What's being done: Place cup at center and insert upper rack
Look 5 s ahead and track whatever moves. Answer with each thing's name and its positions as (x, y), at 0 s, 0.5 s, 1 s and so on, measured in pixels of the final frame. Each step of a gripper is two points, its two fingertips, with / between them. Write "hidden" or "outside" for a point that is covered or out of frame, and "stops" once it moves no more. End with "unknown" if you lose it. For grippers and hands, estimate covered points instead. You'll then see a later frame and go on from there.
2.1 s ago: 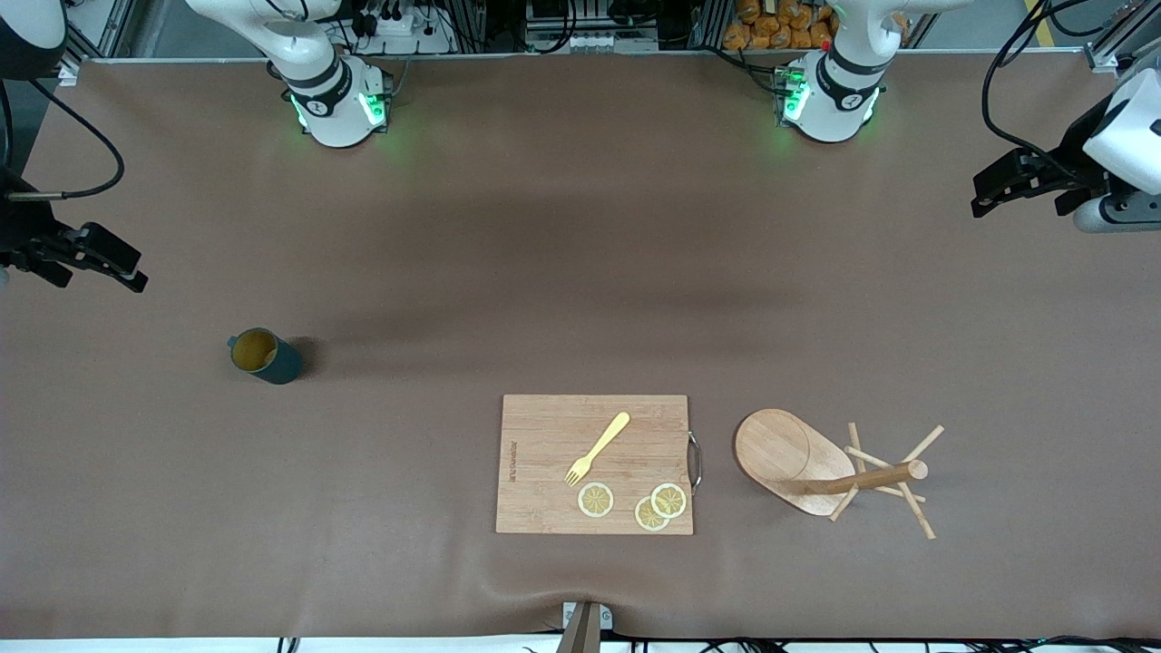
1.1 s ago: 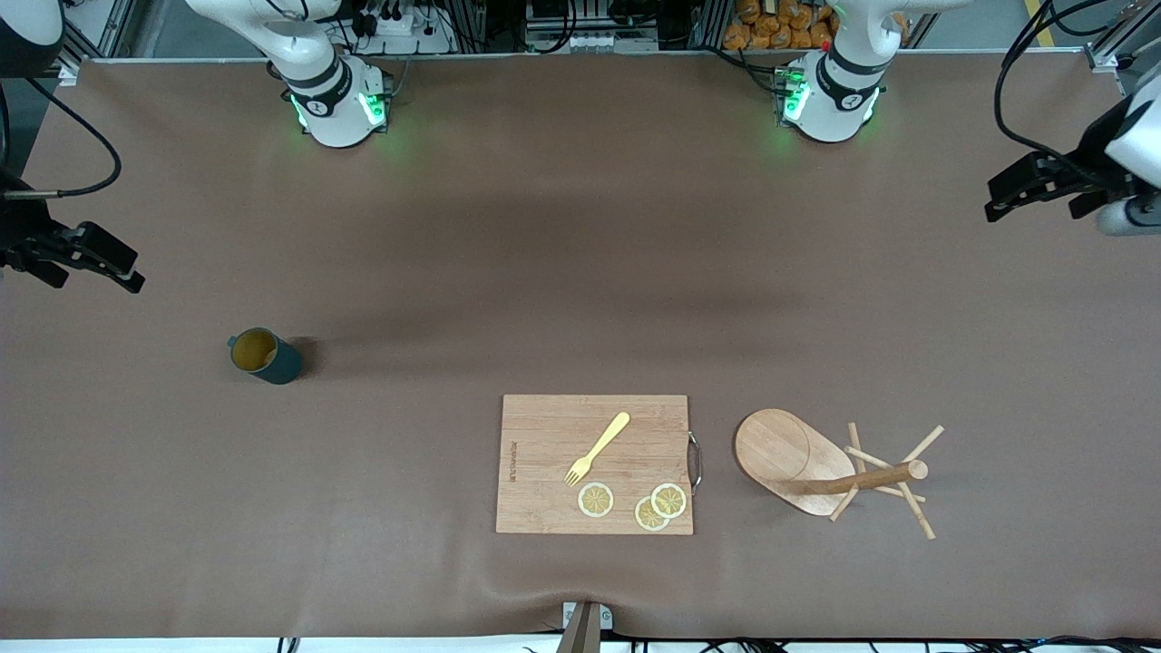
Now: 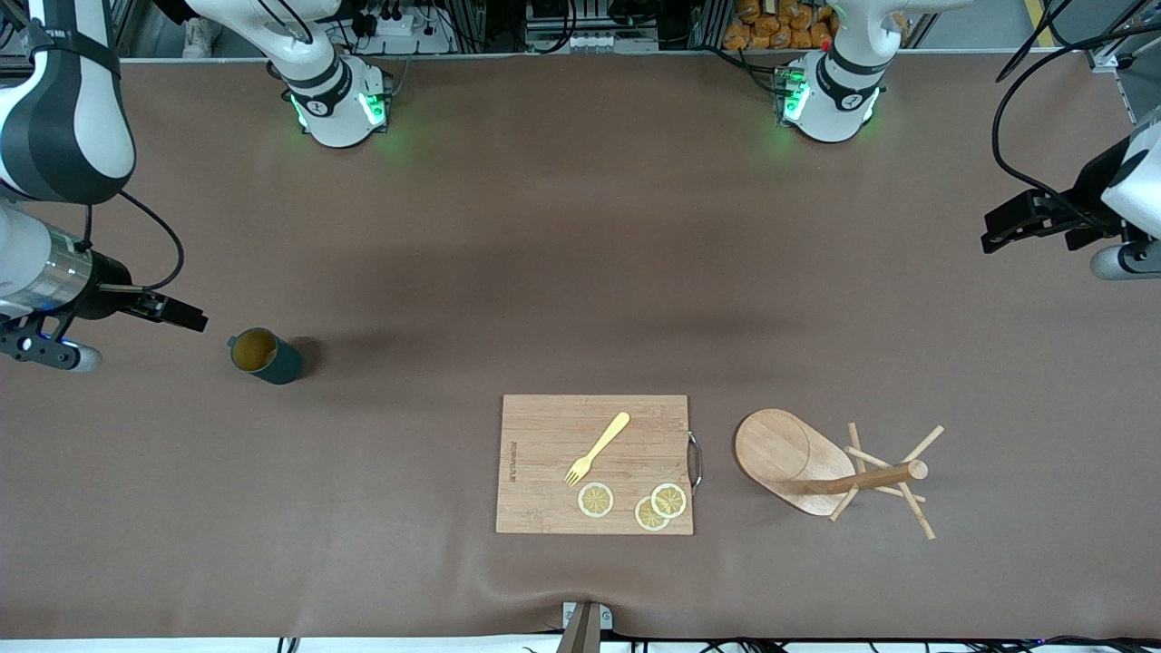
robot's right gripper: (145, 307)/(202, 323) (169, 312)/(225, 322) (182, 322)/(237, 327) (206, 325)/(258, 331) (230, 330)/(279, 337) (247, 343)/(294, 350) (251, 348)/(297, 355) (266, 351)/(292, 355) (277, 353)/(280, 353) (271, 339)/(273, 340) (262, 343)/(264, 344)

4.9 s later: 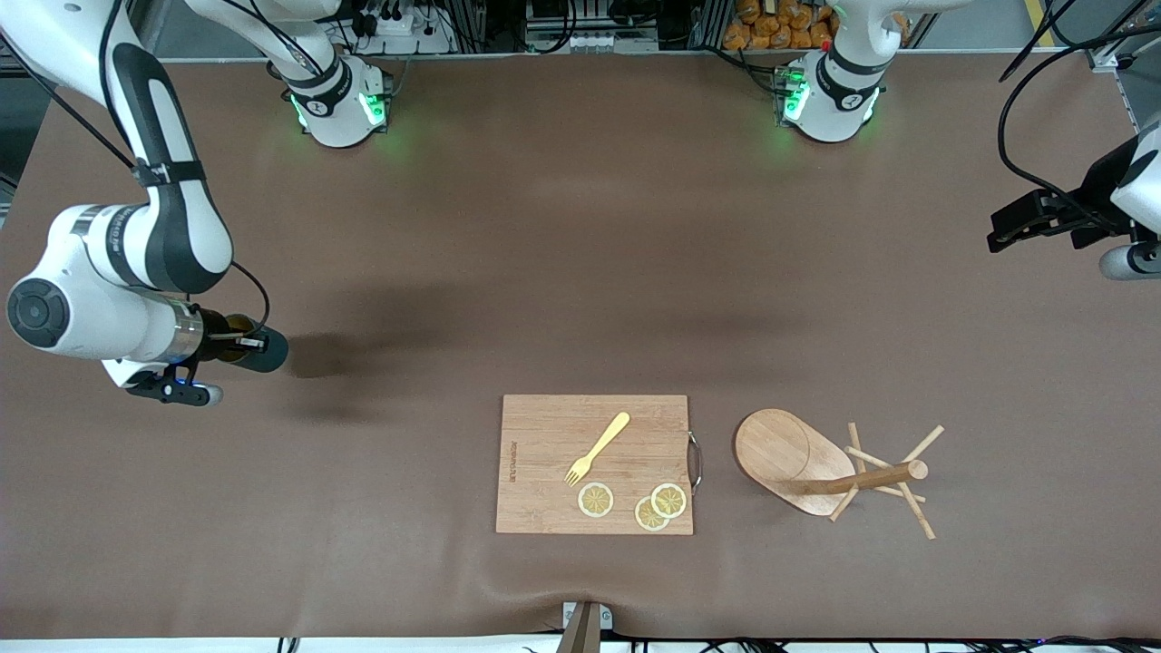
dark teal mug: (252, 345) (291, 333) (392, 295) (493, 258) (556, 241) (572, 249) (589, 257) stops
robot's right gripper: (261, 343)/(263, 343) (301, 326)/(304, 327) (398, 295)/(400, 295) (522, 226)/(525, 226) (583, 234)/(585, 234) (604, 248)/(606, 247) (604, 248)/(606, 248) (608, 245)/(610, 245) (609, 247)/(613, 248) (596, 243)/(632, 252) (570, 249)/(620, 260)

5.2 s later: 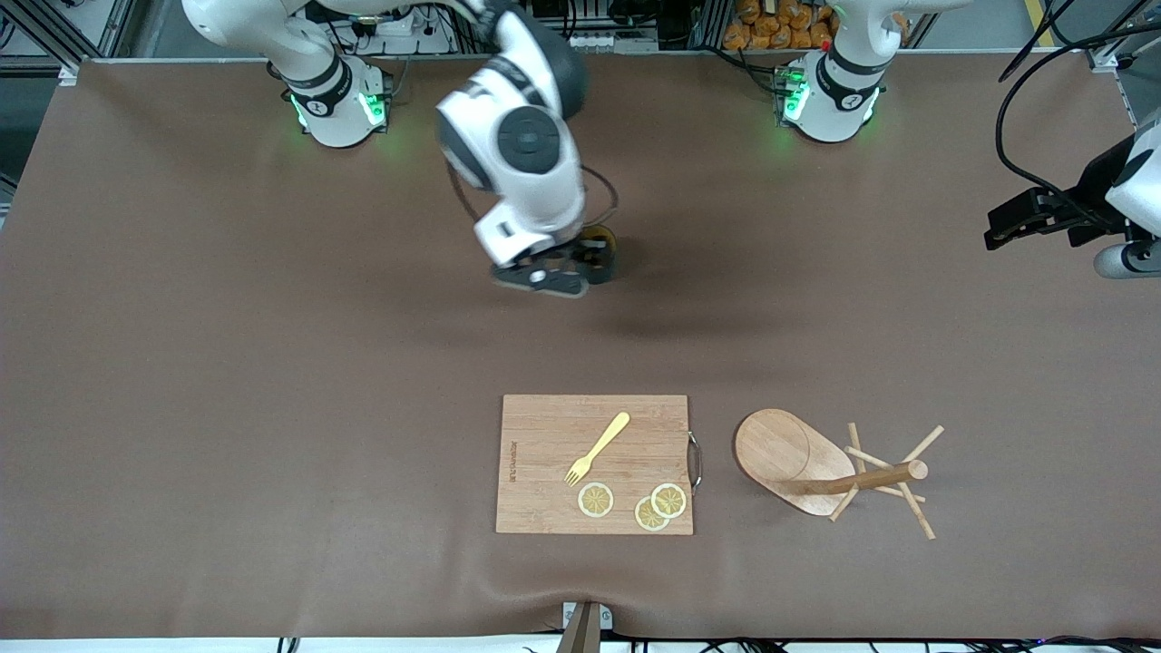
robot's left gripper: (990, 244)/(1067, 240) (987, 243)/(1064, 240) (985, 243)/(1062, 240) (979, 241)/(1056, 239) (976, 235)/(1053, 234) (960, 252)/(1038, 255) (892, 252)/(964, 265) (784, 243)/(854, 260) (688, 239)/(757, 253) (599, 232)/(666, 231) (552, 235)/(614, 225)
robot's right gripper: (532, 258)/(587, 267) (361, 281)/(423, 284) (203, 271)/(266, 273) (144, 269)/(207, 272) (124, 269)/(191, 270) (121, 269)/(188, 270) (105, 279)/(173, 282) (98, 274)/(167, 278) stops

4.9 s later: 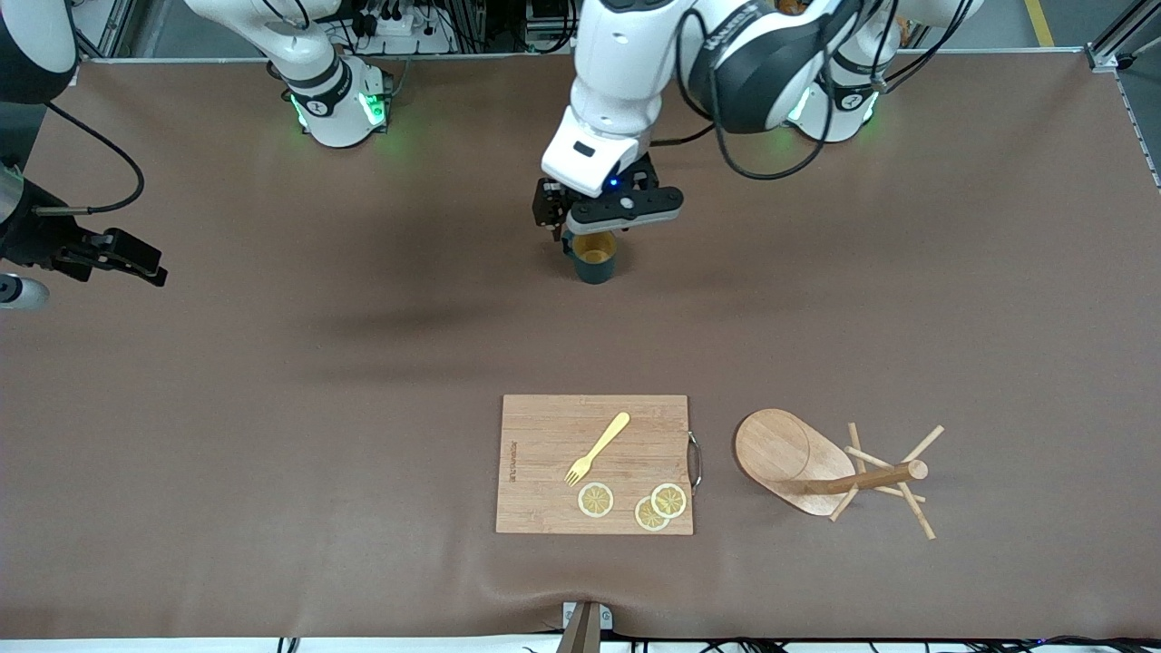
robot's left gripper: (556, 234)/(618, 225) (538, 232)/(596, 215) (530, 235)/(584, 214) (524, 235)/(574, 210) (531, 242)/(579, 214) (542, 246)/(586, 213) (548, 237)/(591, 204) (550, 236)/(593, 202) (550, 238)/(590, 204) (550, 234)/(583, 199) (555, 225)/(586, 191)

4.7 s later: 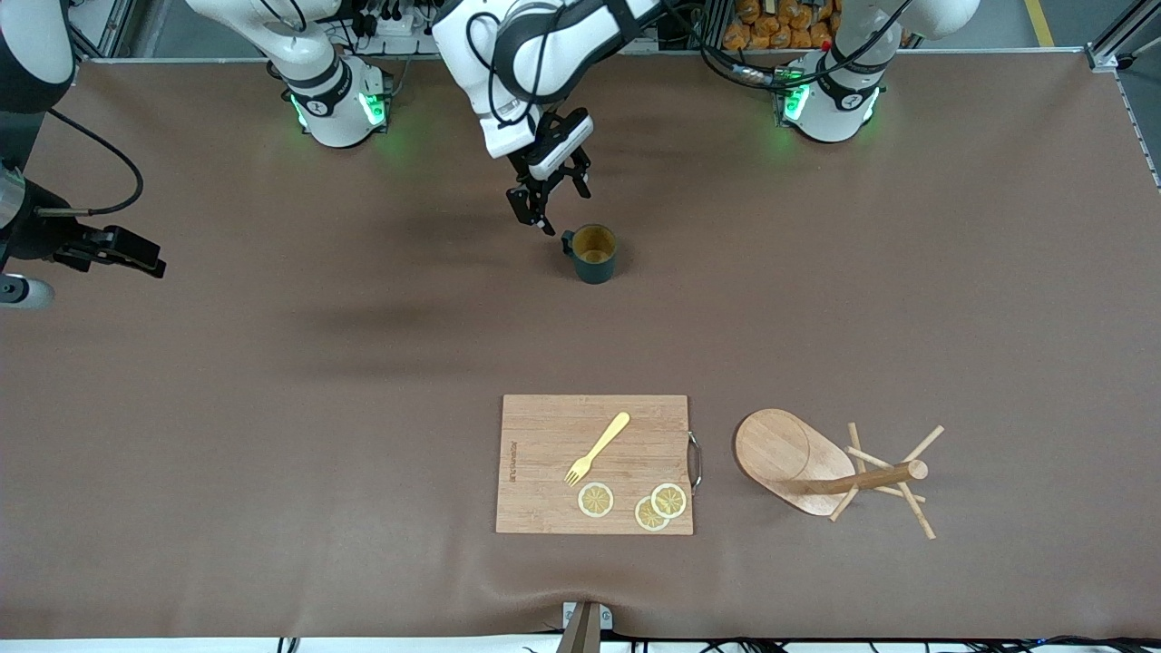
robot's left gripper: (551, 232)/(583, 197) (557, 222)/(587, 188) (554, 221)/(583, 188) (534, 225)/(562, 195) (536, 232)/(560, 203) (544, 242)/(567, 211) (559, 255)/(579, 223) (565, 257)/(582, 226) stops
robot's right gripper: (91, 265)/(160, 270) (89, 264)/(159, 268) (63, 257)/(133, 264) (34, 244)/(104, 254) (30, 243)/(101, 253) (30, 243)/(101, 253) (34, 243)/(103, 253) (37, 244)/(106, 254) (39, 246)/(108, 255) (41, 244)/(110, 253) (49, 245)/(119, 253)

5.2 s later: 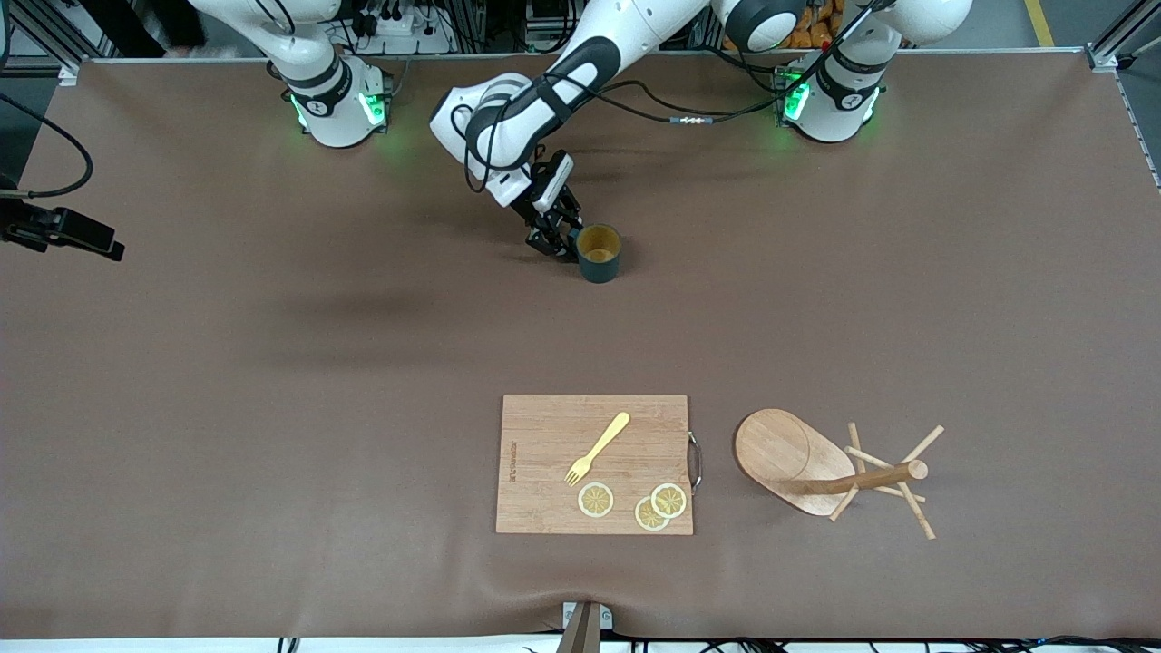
dark teal mug: (597, 254) (593, 252) (590, 250) (591, 264) (604, 295) (643, 341) (689, 373) (744, 409) (794, 429) (815, 440) (822, 446)
robot's left gripper: (573, 255)/(584, 234) (572, 247)/(576, 239) (565, 244)/(569, 237) (561, 256)/(565, 246) (569, 284)/(572, 273) (612, 320)/(617, 308) (668, 357)/(673, 344) (736, 394)/(738, 379) (807, 420)/(807, 404) (832, 434)/(830, 418) (842, 444)/(840, 428)

